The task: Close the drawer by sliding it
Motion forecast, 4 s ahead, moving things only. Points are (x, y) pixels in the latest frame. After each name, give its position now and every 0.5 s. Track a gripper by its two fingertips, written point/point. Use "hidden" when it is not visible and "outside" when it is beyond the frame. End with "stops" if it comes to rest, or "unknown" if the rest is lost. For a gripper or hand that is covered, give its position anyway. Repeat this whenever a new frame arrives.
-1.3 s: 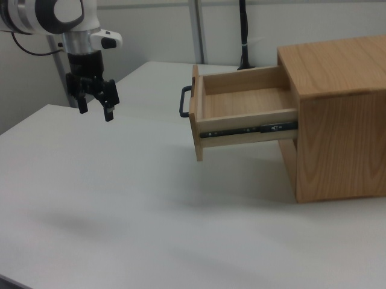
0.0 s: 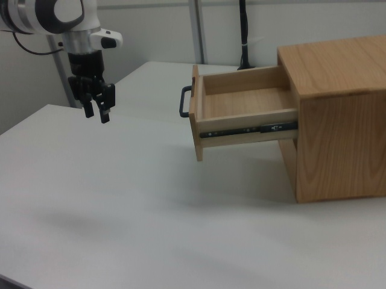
wooden drawer with black handle: (244, 108) (244, 108) (245, 108) (264, 106) (285, 105) (318, 101) (334, 100) stops
gripper: (105, 122)/(91, 117) (109, 125)/(109, 124) (143, 121)/(143, 121) (183, 115)/(183, 115) (223, 110)/(223, 110) (259, 103)/(259, 103) (272, 101)/(272, 101) (264, 94)/(263, 93) (175, 107)/(173, 105)

